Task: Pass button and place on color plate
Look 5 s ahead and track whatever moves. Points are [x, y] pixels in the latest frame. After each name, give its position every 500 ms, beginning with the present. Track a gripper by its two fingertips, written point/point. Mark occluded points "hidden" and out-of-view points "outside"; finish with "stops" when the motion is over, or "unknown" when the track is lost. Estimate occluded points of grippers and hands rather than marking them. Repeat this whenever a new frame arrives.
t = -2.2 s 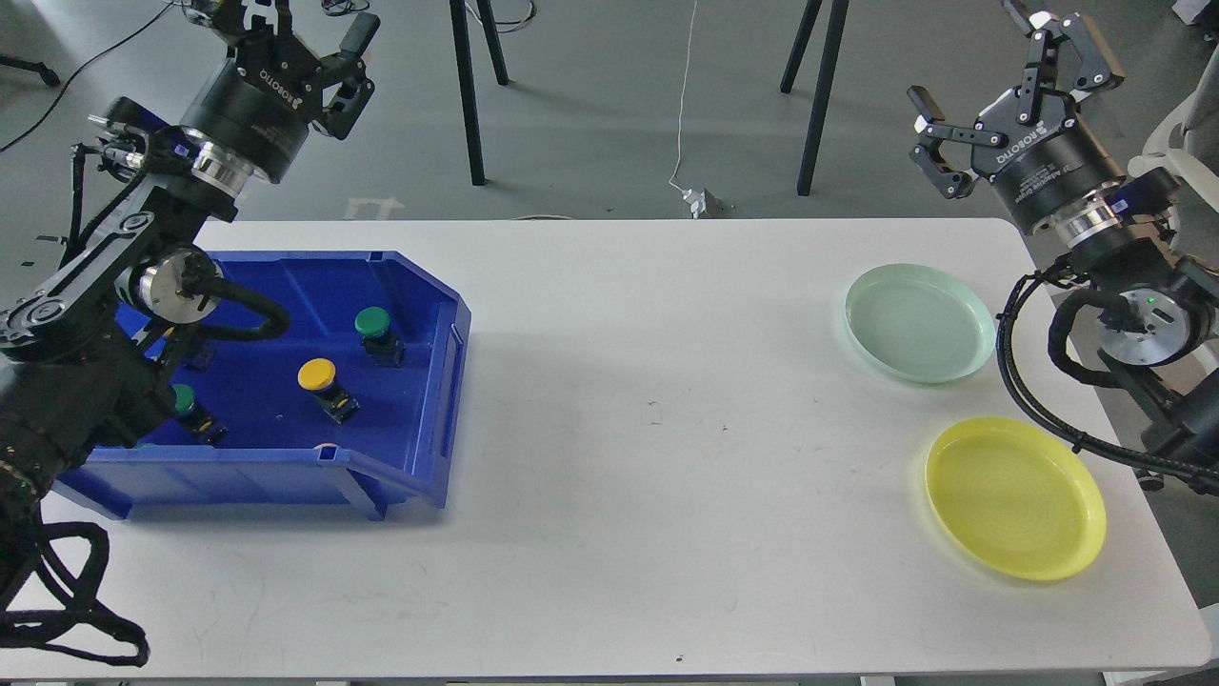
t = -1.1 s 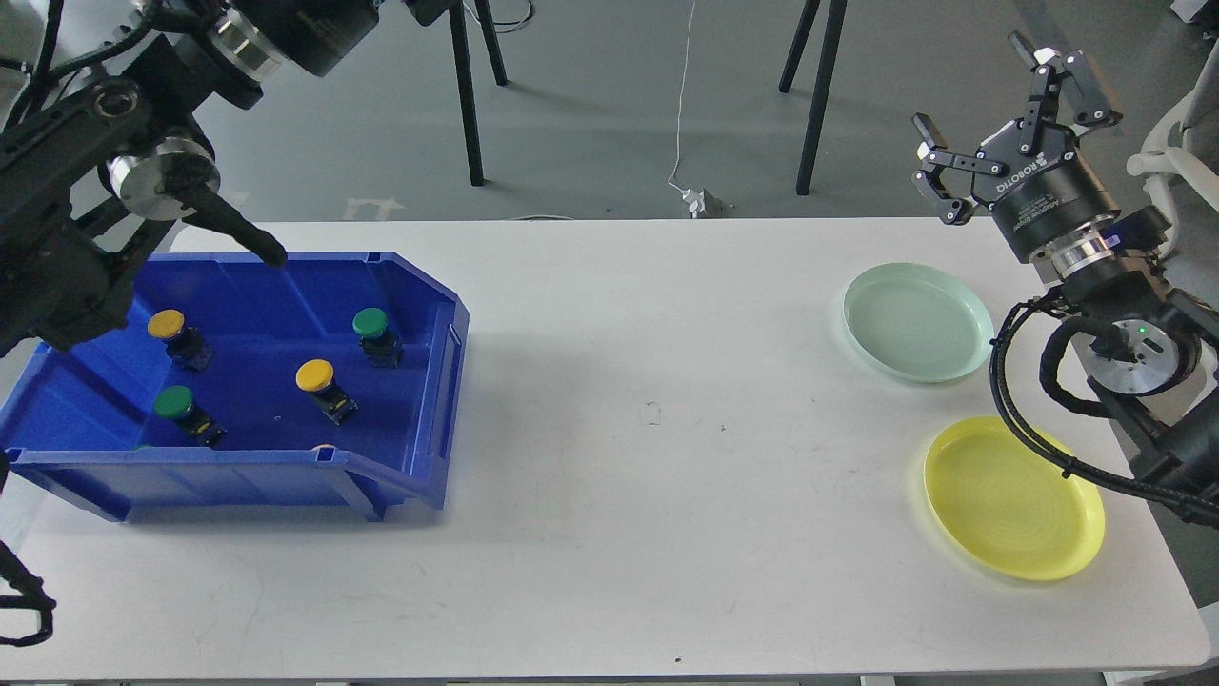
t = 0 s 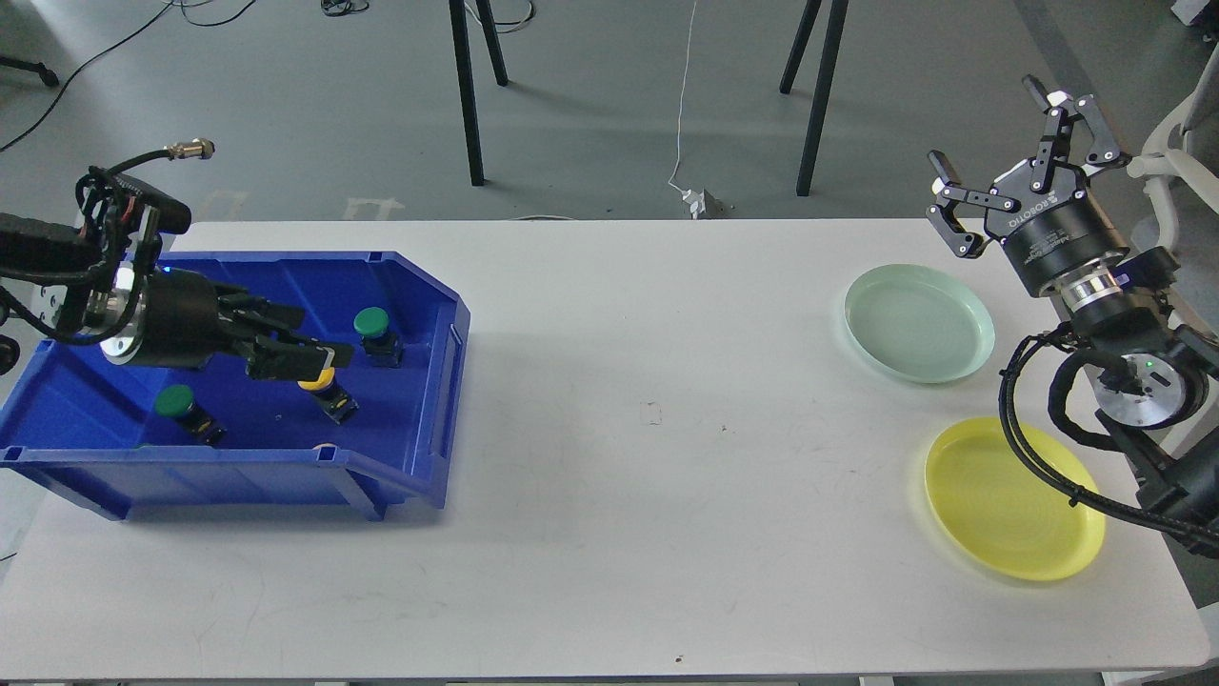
yellow-capped push button: [328, 391] [328, 391] [328, 391] [328, 391] [328, 391] [318, 396] [269, 422] [253, 425] stops
robot's left gripper: [343, 354]/[295, 325] [350, 371]/[301, 347] [341, 374]/[291, 352] [340, 385]/[290, 365] [346, 378]/[305, 363] [336, 372]/[321, 366] [329, 365]/[319, 362] [339, 367]/[288, 350] [281, 391]/[228, 375] [278, 414]/[224, 399] [274, 419]/[220, 404]
robot's right gripper: [1028, 81]/[939, 148] [1032, 92]/[944, 159] [1034, 98]/[947, 164] [1035, 101]/[947, 167] [1035, 110]/[948, 175] [1038, 113]/[951, 177] [1041, 116]/[954, 180] [1041, 123]/[954, 186] stops

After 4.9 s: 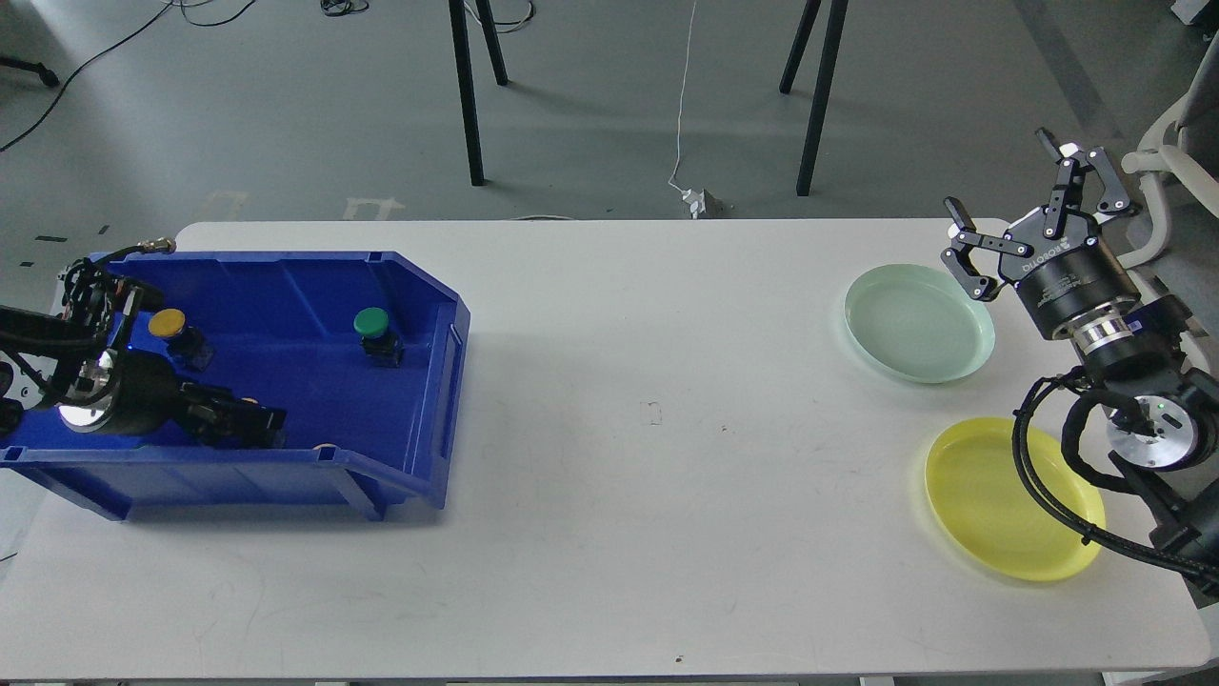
yellow-capped push button: [253, 425] [253, 425] [253, 425] [253, 425] [254, 425] [255, 423] [267, 377] [282, 319] [457, 187] [652, 94] [676, 156]
robot's left gripper: [274, 419]/[220, 404] [273, 419]/[222, 404] [272, 418]/[226, 406] [266, 428]/[215, 414] [260, 424]/[226, 415] [260, 418]/[234, 411] [260, 410]/[240, 405] [273, 313]/[253, 308] [394, 12]/[385, 26] [627, 83]/[626, 108] [645, 141]/[643, 163]
robot's right gripper: [1040, 132]/[955, 195] [1041, 134]/[955, 196] [1046, 135]/[959, 197] [1045, 137]/[959, 199] [1046, 140]/[960, 201] [1047, 143]/[961, 204] [1049, 143]/[963, 203] [1058, 135]/[969, 196] [1095, 113]/[1000, 173] [1094, 91]/[1000, 160] [835, 97]/[781, 183]

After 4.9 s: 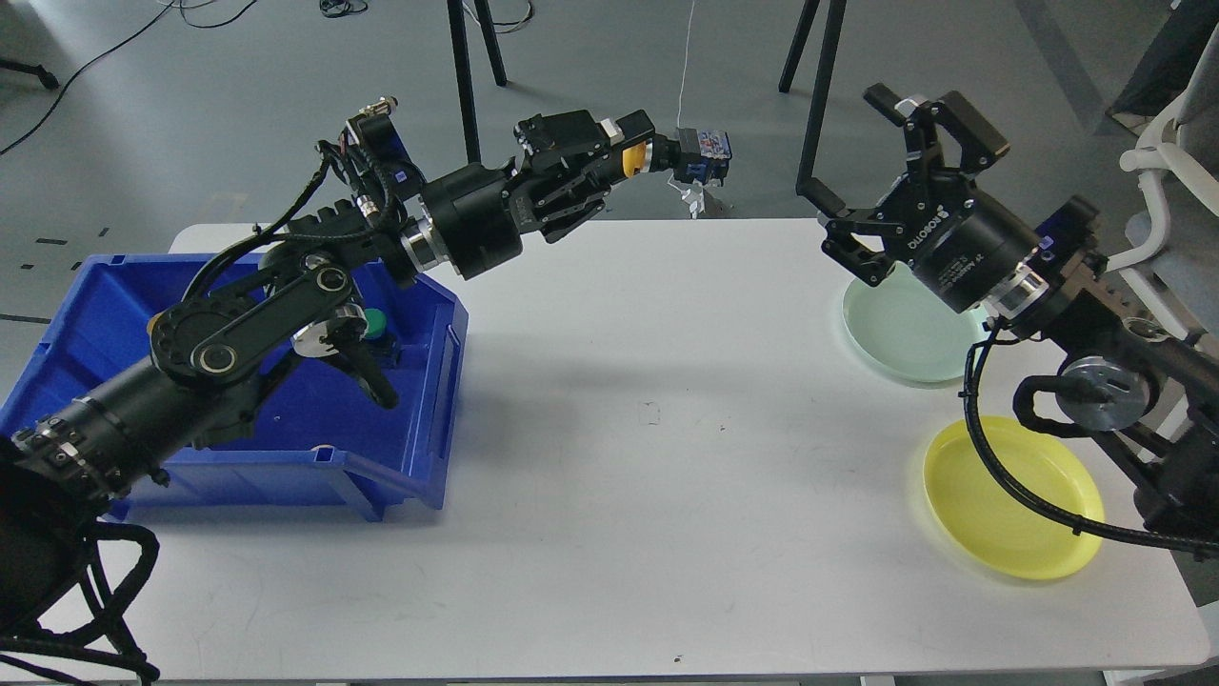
yellow-capped push button: [676, 156] [676, 156] [676, 156] [674, 151] [720, 160] [920, 220] [970, 333] [1021, 446] [1040, 486] [1076, 506] [1084, 510]
yellow plate: [1015, 497] [1015, 497] [1015, 497] [1015, 497] [1015, 497] [1015, 497] [1015, 497] [1015, 497] [1017, 497] [1045, 509] [1049, 511]
robot's left gripper: [645, 140]/[643, 163] [644, 141]/[642, 164] [643, 140]/[642, 163] [639, 136]/[637, 165] [633, 115]/[632, 176] [629, 111]/[630, 173] [629, 114]/[629, 175] [629, 113]/[630, 175] [629, 113]/[630, 175] [621, 105]/[626, 169] [425, 78]/[449, 145]
robot's right gripper: [870, 92]/[811, 178] [751, 102]/[703, 186] [696, 110]/[677, 143] [684, 134]/[683, 135] [681, 145]/[680, 145] [976, 254]/[976, 255] [1057, 418]/[1057, 418] [1048, 475]/[1042, 480] [1064, 465]/[1026, 498] [1058, 429]/[1007, 468] [1053, 220]/[973, 275]

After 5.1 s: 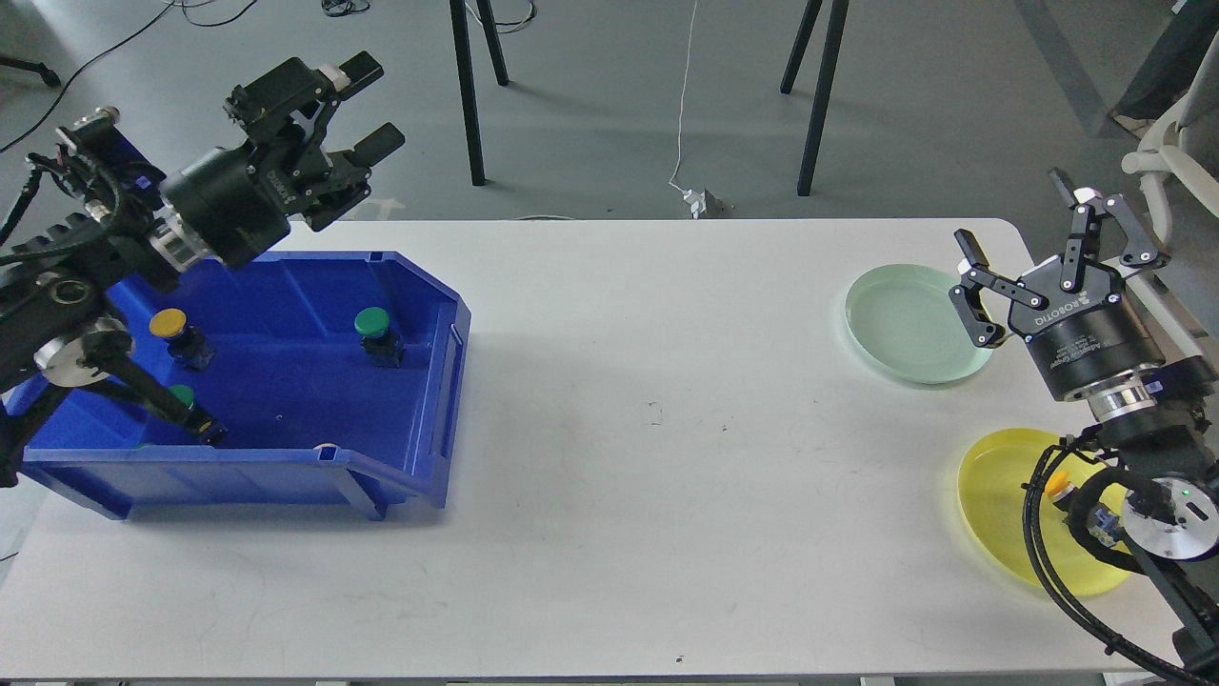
green-capped push button: [189, 415] [189, 415] [189, 415] [189, 415] [189, 415] [192, 415] [201, 402] [227, 369] [452, 286] [648, 220] [651, 227]
robot's left gripper: [388, 80]/[412, 146] [377, 321]/[337, 314] [243, 381]/[187, 359] [224, 397]/[166, 381] [211, 402]/[150, 389] [205, 411]/[158, 400] [191, 404]/[179, 401] [219, 358]/[210, 355] [440, 139]/[434, 141] [632, 207]/[628, 213] [633, 210]/[628, 216]
robot's right gripper: [1058, 185]/[970, 243] [1014, 143]/[921, 203] [1011, 169]/[920, 226] [1012, 175]/[920, 233] [1015, 180]/[922, 237] [1016, 189]/[923, 245] [1016, 191]/[924, 247] [1017, 193]/[924, 249] [1021, 181]/[929, 240] [882, 199]/[816, 272] [751, 210]/[694, 284]

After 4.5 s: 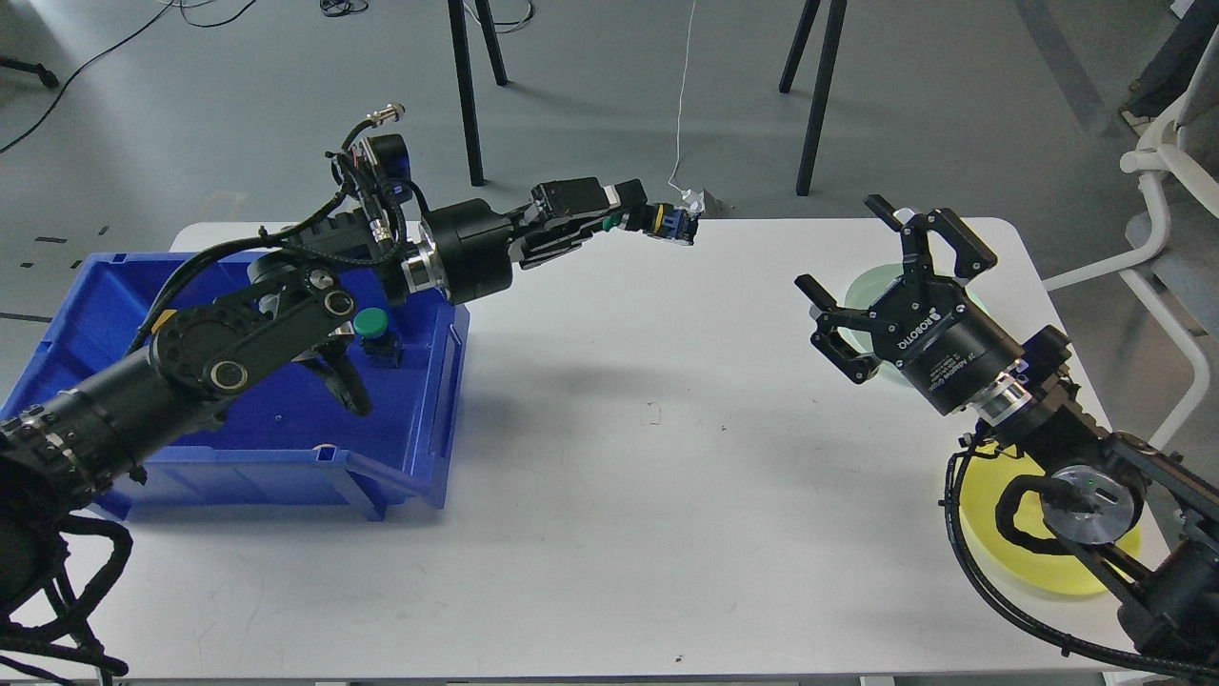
robot's right gripper: [868, 200]/[805, 273] [751, 212]/[695, 285] [742, 206]/[686, 278] [724, 201]/[671, 274] [693, 205]/[654, 261] [679, 210]/[651, 253] [658, 234]/[653, 241] stops

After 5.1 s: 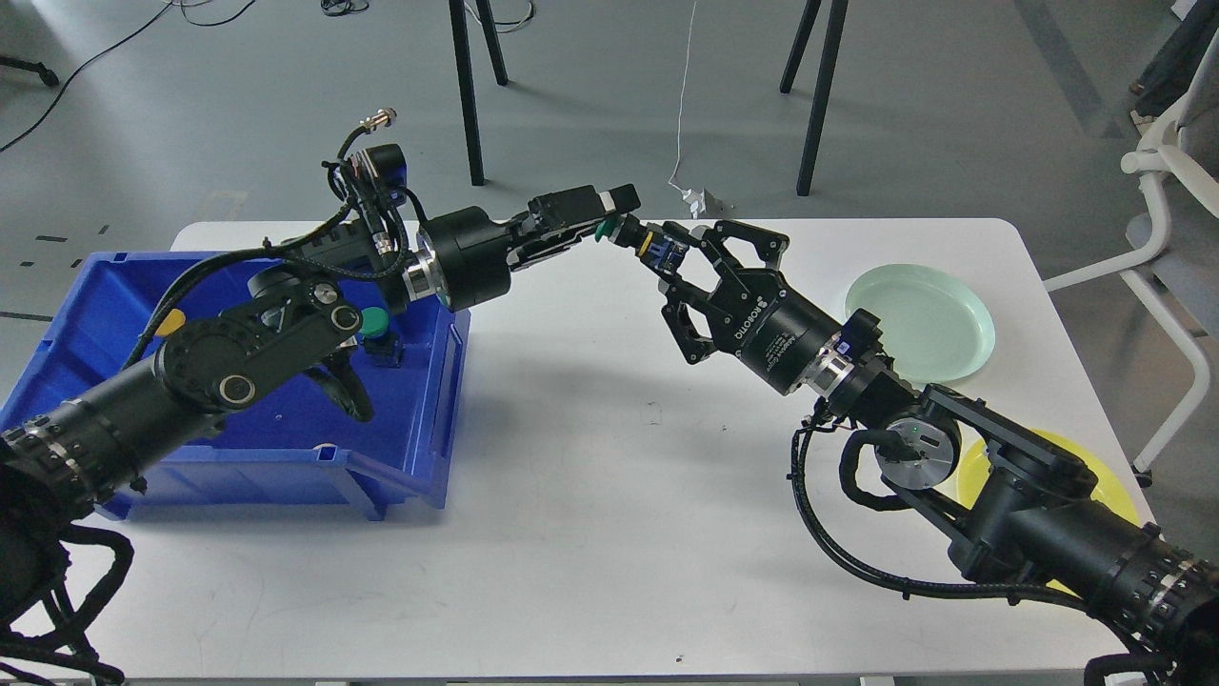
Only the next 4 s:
green-capped push button: [642, 242] [690, 231] [773, 232] [929, 261] [968, 290] [957, 302] [940, 314] [921, 331] [906, 345]
robot's left gripper: [628, 203]/[608, 225] [625, 198]/[601, 227] [622, 195]/[598, 225] [624, 194]/[601, 225] [622, 197]/[599, 228] [622, 197]/[599, 229] [622, 197]/[598, 228] [580, 136]/[569, 184] outside/[355, 28]
robot's right gripper: [657, 238]/[656, 239] [667, 240]/[667, 240] [827, 226]/[826, 227] [1030, 253]/[1030, 253] [986, 293]/[986, 294] [980, 288]/[973, 312] [981, 279]/[967, 322] [1086, 136]/[1029, 202] outside/[946, 32]

